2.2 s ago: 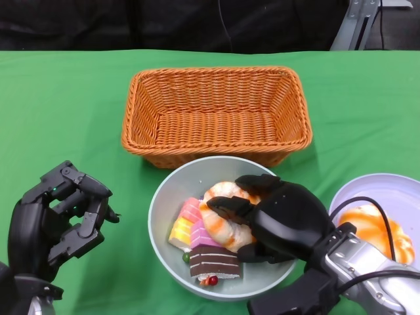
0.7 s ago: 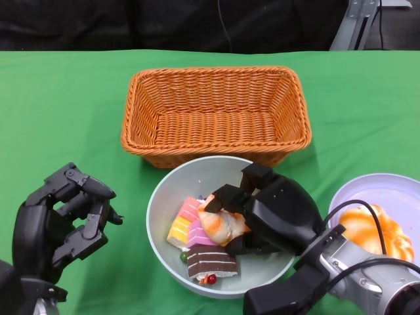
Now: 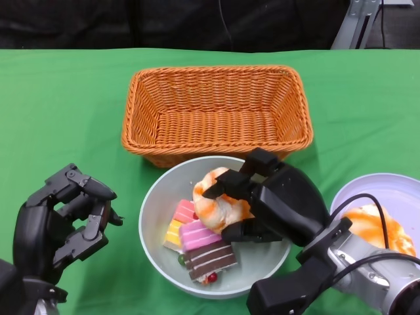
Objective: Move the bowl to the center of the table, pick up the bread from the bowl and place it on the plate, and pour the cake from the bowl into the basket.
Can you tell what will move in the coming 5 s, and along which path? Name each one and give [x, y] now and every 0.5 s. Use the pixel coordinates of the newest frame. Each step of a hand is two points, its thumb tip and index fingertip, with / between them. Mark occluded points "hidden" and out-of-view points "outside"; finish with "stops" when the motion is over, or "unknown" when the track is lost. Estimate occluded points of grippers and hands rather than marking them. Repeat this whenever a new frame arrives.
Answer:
twisted ring bread: [225, 201] [223, 195] [223, 188] [238, 176] [267, 161] [289, 162] [312, 162] [335, 162] [352, 163] [374, 172] [392, 185]
left robot hand: [108, 202]/[116, 196] [108, 203]/[115, 198] [107, 203]/[112, 197] [106, 201]/[109, 196] [106, 201]/[109, 196] [105, 201]/[109, 196] [105, 201]/[108, 196] [103, 200]/[108, 195] [102, 199]/[106, 194] [97, 198]/[101, 192] [93, 197]/[98, 191]
right robot hand: [222, 234]/[203, 195] [220, 230]/[201, 188] [220, 226]/[201, 180] [233, 215]/[219, 168] [261, 201]/[250, 152] [293, 201]/[282, 157] [325, 200]/[314, 162] [353, 200]/[343, 165] [375, 199]/[366, 167] [403, 208]/[393, 177] [419, 220]/[417, 190]

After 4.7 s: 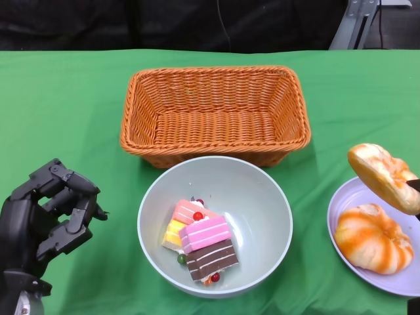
twisted ring bread: [385, 179] [397, 190] [402, 203] [397, 216] [394, 221] [389, 222] [385, 223] [389, 224] stops
right robot hand: [416, 215]/[406, 182] [419, 220]/[417, 190] outside [419, 253]/[411, 224] [418, 254]/[412, 220] [414, 256]/[414, 207] [411, 259]/[416, 194] [405, 250]/[414, 184] [399, 245]/[409, 179] [385, 231]/[396, 165] [353, 215]/[361, 159]

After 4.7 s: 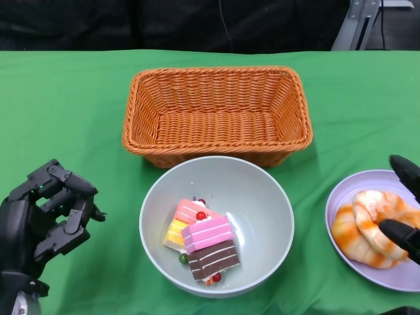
left robot hand: [92, 197]/[97, 191] [94, 202]/[99, 196] [96, 207]/[102, 201] [100, 209]/[106, 202] [130, 241]/[150, 194] [132, 266]/[168, 213] [138, 274]/[176, 235] [129, 272]/[164, 253] [134, 279]/[169, 264] [138, 279]/[175, 264] [138, 282]/[178, 266]
right robot hand: [379, 225]/[390, 159] [335, 208]/[341, 158] [292, 191]/[292, 158] [287, 212]/[290, 205] [294, 199]/[295, 193] [300, 193]/[298, 185] [297, 193]/[295, 184] [293, 194]/[292, 184] [288, 196]/[287, 186] [285, 196]/[283, 186] [278, 196]/[277, 187]

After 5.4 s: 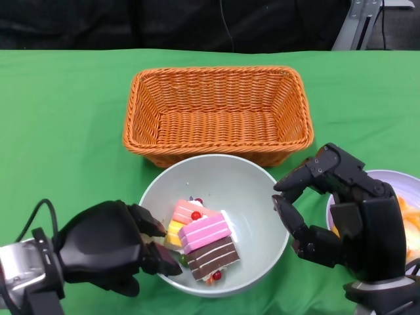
pale grey-green bowl: [214, 225] [213, 223] [211, 220] [211, 218] [219, 213] [215, 210] [209, 209] [212, 180] [219, 131] [230, 89] [252, 82]
chocolate cake slice: [213, 259] [215, 257] [217, 253] [218, 249] [222, 242] [214, 240] [207, 239] [213, 210] [220, 159] [225, 118] hidden
magenta cake slice: [204, 233] [205, 231] [205, 229] [205, 227] [212, 222] [205, 219] [198, 217] [203, 189] [209, 143] [217, 102] [236, 92]
yellow cake slice: [182, 236] [184, 235] [184, 235] [182, 235] [187, 229] [180, 226] [173, 222] [177, 196] [182, 154] [186, 119] hidden
salmon pink cake slice: [194, 213] [196, 211] [197, 210] [193, 211] [198, 209] [191, 205] [183, 203] [187, 177] [192, 133] [196, 98] hidden
left robot hand: [138, 291]/[181, 272] [150, 289]/[190, 268] [157, 286]/[190, 271] [167, 281]/[189, 275] [173, 268]/[189, 256] [165, 262]/[181, 249] [157, 259]/[172, 247] [163, 236]/[177, 222] [171, 193]/[180, 171] [183, 154]/[188, 123] [210, 138]/[214, 96]
right robot hand: [273, 196]/[274, 188] [272, 194]/[272, 188] [273, 194]/[271, 188] [271, 195]/[271, 188] [271, 195]/[272, 188] [276, 193]/[276, 187] [283, 191]/[281, 184] [289, 184]/[287, 175] [278, 195]/[274, 185] [265, 208]/[261, 198] [246, 226]/[245, 219]

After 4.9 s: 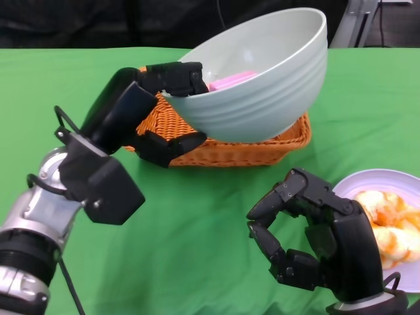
pale grey-green bowl: [249, 79] [264, 94] [270, 82] [269, 60] [255, 40] [248, 45] [246, 51] [236, 54] [229, 55] [230, 49] [232, 41]
magenta cake slice: [234, 89] [247, 104] hidden hidden hidden hidden hidden hidden [180, 132] [173, 131] [173, 131]
left robot hand: [206, 136]/[209, 94] [225, 146]/[231, 103] [237, 135]/[239, 90] [247, 114]/[243, 64] [253, 85]/[238, 33] [254, 76]/[230, 28] [247, 64]/[218, 32] [235, 43]/[204, 39] [226, 28]/[195, 41] [222, 14]/[192, 37] [222, 7]/[192, 29]
right robot hand: [249, 223]/[247, 217] [236, 236]/[234, 230] [233, 241]/[231, 235] [230, 247]/[227, 241] [225, 251]/[223, 247] [224, 253]/[222, 248] [222, 254]/[221, 249] [221, 255]/[219, 250] [220, 257]/[218, 252] stops

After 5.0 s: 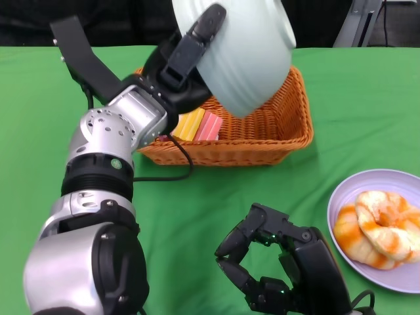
pale grey-green bowl: [232, 41] [222, 3] [215, 28] [199, 71] [158, 104] [144, 139] [155, 202] [166, 220] [178, 237] [178, 244] [182, 242]
left robot hand: [222, 7]/[192, 29] [217, 0]/[187, 0] [207, 72]/[180, 10] [165, 133]/[165, 87] [136, 182]/[148, 164] [129, 224]/[144, 214] [129, 285]/[147, 277] [131, 296]/[154, 291] [133, 308]/[161, 305] [138, 314]/[170, 314] [141, 314]/[188, 299]
right robot hand: [217, 259]/[215, 254] [217, 258]/[215, 253] [219, 255]/[217, 250] [219, 253]/[217, 248] [231, 248]/[229, 243] [245, 239]/[243, 232] [256, 227]/[252, 221] [252, 228]/[247, 221] [247, 229]/[242, 221] [246, 229]/[241, 220] [243, 234]/[240, 226]

